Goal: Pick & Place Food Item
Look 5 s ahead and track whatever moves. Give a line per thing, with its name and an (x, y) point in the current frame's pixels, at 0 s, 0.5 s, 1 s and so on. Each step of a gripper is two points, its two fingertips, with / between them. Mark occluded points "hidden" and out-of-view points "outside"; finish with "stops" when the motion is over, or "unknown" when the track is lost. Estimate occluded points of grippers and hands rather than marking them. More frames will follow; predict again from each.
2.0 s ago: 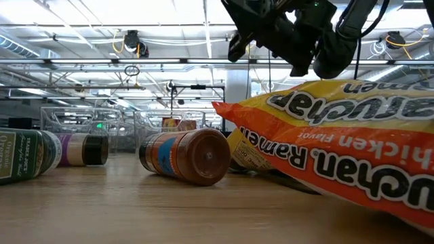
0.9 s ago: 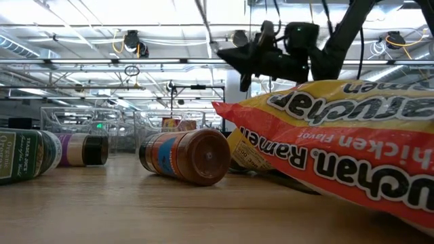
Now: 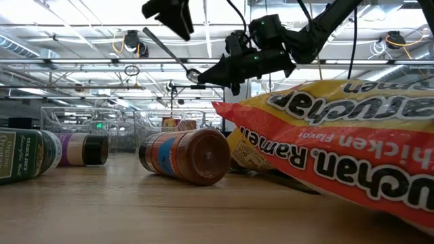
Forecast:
metal spoon: (174, 56) (175, 52) (175, 52) (175, 52) (175, 52) (168, 51) (134, 19) (85, 47) (87, 69) (97, 84) (107, 113)
robot's left gripper: (192, 34)/(189, 42) (175, 49)/(171, 56) (172, 52)/(169, 57) (170, 55)/(170, 56) (170, 55)/(169, 56) (157, 49)/(156, 50) (119, 19)/(119, 19) (92, 53)/(93, 53) (88, 75)/(89, 75) (103, 85)/(104, 85) (114, 118)/(116, 118)
robot's right gripper: (202, 77)/(202, 77) (201, 70)/(201, 70) (201, 70)/(201, 70) (201, 70)/(201, 70) (201, 68)/(201, 69) (202, 64)/(202, 71) (205, 53)/(205, 62) (207, 42)/(207, 50) (209, 34)/(208, 41) (208, 35)/(209, 42) (208, 38)/(208, 46)

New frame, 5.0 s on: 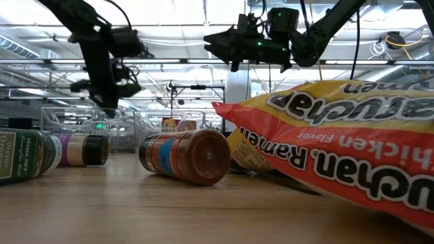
metal spoon: (107, 113) (110, 133) (111, 142) (111, 146) stops
robot's left gripper: (114, 118)/(116, 118) (112, 135)/(113, 135) (105, 144)/(109, 145) (109, 141)/(113, 142) (116, 110)/(120, 110) (116, 73)/(119, 71) (140, 57)/(140, 53) outside outside (109, 15)/(108, 11) (103, 9)/(99, 5)
robot's right gripper: (208, 38)/(208, 46) (207, 43)/(208, 50) (207, 44)/(208, 52) (207, 44)/(208, 52) (207, 44)/(207, 52) (207, 44)/(208, 52) (206, 47)/(207, 55) (199, 46)/(199, 53) (189, 33)/(189, 43) (183, 29)/(184, 37) (183, 28)/(184, 35)

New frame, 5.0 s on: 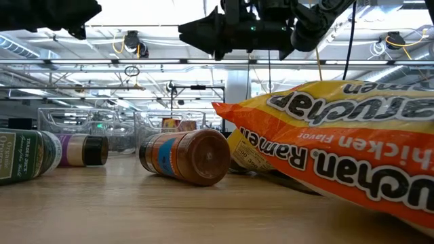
small white and brown food package: hidden hidden hidden hidden hidden hidden hidden hidden hidden (202, 134) (220, 70)
robot's left gripper: (103, 9)/(99, 5) (121, 32)/(120, 28) (109, 45)/(105, 40) (119, 45)/(115, 41) (133, 47)/(130, 44) (142, 52)/(139, 51) (145, 55)/(143, 54) stops
robot's right gripper: (183, 28)/(184, 35) (183, 23)/(184, 30) (201, 59)/(198, 64) (207, 67)/(203, 73) (203, 78)/(203, 84) (199, 93)/(200, 99) (196, 126)/(199, 130) (199, 134)/(203, 135) (205, 140)/(208, 141) (203, 133)/(205, 134) (223, 58)/(225, 63)

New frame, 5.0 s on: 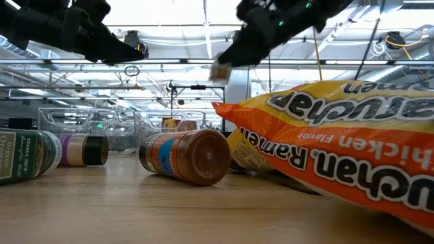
small white and brown food package: (220, 70) (267, 73) hidden hidden hidden hidden hidden hidden hidden hidden hidden
robot's left gripper: (145, 56)/(144, 55) (144, 58)/(143, 56) (143, 62)/(142, 59) (143, 62)/(142, 59) (143, 64)/(142, 61) (145, 79)/(144, 77) (154, 85)/(153, 83) stops
robot's right gripper: (223, 58)/(225, 63) (265, 67)/(268, 67) (276, 100)/(279, 100) (267, 128)/(270, 128) (261, 134)/(264, 135) (261, 136)/(265, 137) (260, 134)/(264, 135) (259, 134)/(264, 135) (260, 135)/(265, 136) (262, 137)/(267, 138) (264, 139)/(269, 139)

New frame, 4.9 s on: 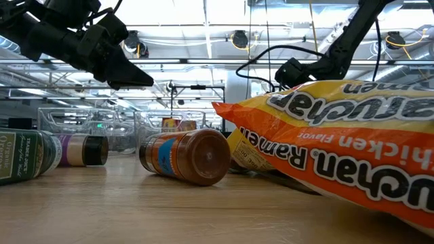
robot's left gripper: (155, 83)/(154, 81) (156, 80)/(155, 78) (158, 74)/(157, 72) (158, 74)/(157, 72) (158, 74)/(157, 72) (158, 74)/(157, 72) (158, 73)/(157, 71) (144, 67)/(142, 63) (139, 34)/(136, 30) (148, 43)/(146, 39) (164, 62)/(162, 59)
robot's right gripper: (263, 138)/(267, 138) (264, 140)/(269, 140) (263, 138)/(268, 138) (262, 138)/(268, 138) (261, 137)/(268, 137) (261, 132)/(267, 133) (270, 112)/(275, 113) (279, 101)/(283, 105) (279, 46)/(280, 55) (279, 45)/(279, 53) (277, 50)/(275, 57)

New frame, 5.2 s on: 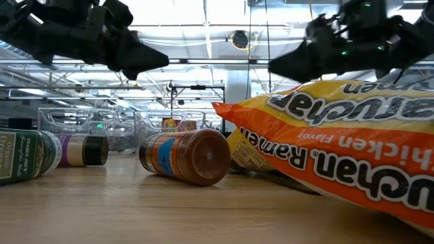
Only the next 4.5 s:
robot's left gripper: (170, 61)/(169, 58) (171, 55)/(169, 51) (170, 50)/(169, 47) stops
robot's right gripper: (267, 67)/(267, 72) (280, 76)/(285, 74) (334, 81)/(339, 79) (358, 102)/(363, 100) (375, 121)/(379, 118) (379, 135)/(383, 132) (379, 141)/(381, 138) (376, 146)/(377, 146) (386, 143)/(386, 143) (371, 122)/(371, 122)

